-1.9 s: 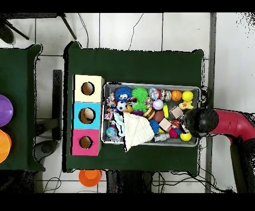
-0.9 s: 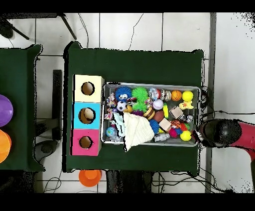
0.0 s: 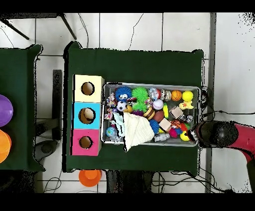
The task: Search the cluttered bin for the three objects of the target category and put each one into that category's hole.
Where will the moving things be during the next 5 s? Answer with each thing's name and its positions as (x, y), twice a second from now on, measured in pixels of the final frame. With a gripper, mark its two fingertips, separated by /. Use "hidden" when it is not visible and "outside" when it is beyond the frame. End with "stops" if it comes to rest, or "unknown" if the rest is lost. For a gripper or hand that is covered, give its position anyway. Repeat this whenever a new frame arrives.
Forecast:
gripper: (189, 133)/(196, 129) (188, 129)/(194, 125) (185, 128)/(191, 125) (182, 129)/(188, 125) (178, 130)/(184, 126) (175, 132)/(181, 128) (174, 133)/(180, 129) (176, 130)/(182, 126) (178, 127)/(184, 123) stops

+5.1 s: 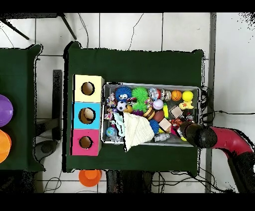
orange striped tiger toy: (177, 124) (177, 123) (177, 123) (177, 123) (175, 122) (174, 122) (171, 121) (166, 116) (153, 108) (135, 110) (118, 113)
gripper: (176, 127)/(182, 123) (176, 126)/(182, 122) (175, 123)/(181, 119) (175, 121)/(180, 118) (176, 120)/(176, 120) (175, 120)/(176, 120) (174, 119)/(174, 119) (167, 112)/(167, 112) (155, 105)/(156, 105) (138, 108)/(138, 108) (123, 110)/(123, 110)

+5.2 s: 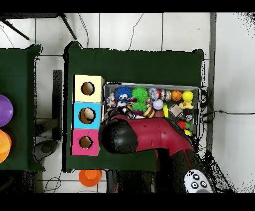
orange striped tiger toy: (111, 115) (98, 125) (93, 130) (89, 136) (85, 141) (84, 144) (84, 144) (84, 143) stops
gripper: (118, 112)/(118, 112) (106, 121)/(106, 120) (101, 126)/(101, 126) (98, 134)/(98, 134) (95, 140)/(95, 140) (91, 144)/(91, 144) (86, 145)/(86, 145) (87, 143)/(87, 143) (89, 143)/(89, 143) stops

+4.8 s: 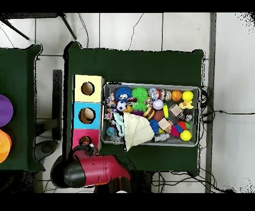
gripper: (89, 143)/(89, 143) (85, 145)/(93, 141) (85, 143)/(92, 139) (84, 142)/(92, 138) (86, 141)/(86, 141) (87, 142)/(87, 142) (90, 143)/(90, 143) (93, 140)/(93, 140) (93, 138)/(93, 138) stops

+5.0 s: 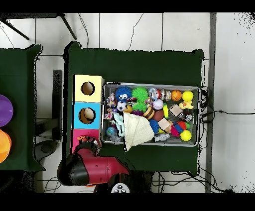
gripper: (93, 137)/(93, 137) (93, 137)/(93, 137) (92, 139)/(92, 139) (89, 141)/(89, 141) (90, 142)/(90, 142) (90, 142)/(90, 142) (93, 143)/(93, 143) (97, 141)/(97, 141) (98, 138)/(98, 138) (92, 133)/(92, 133) (88, 134)/(88, 134)

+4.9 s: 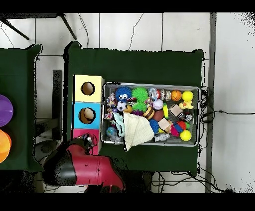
gripper: (88, 133)/(88, 133) (87, 137)/(87, 137) (87, 141)/(87, 141) (88, 144)/(88, 144) (87, 149)/(87, 149) (97, 152)/(97, 152) (120, 143)/(120, 143) (151, 136)/(151, 136) (174, 135)/(174, 135) (181, 130)/(181, 130) (179, 122)/(179, 122)

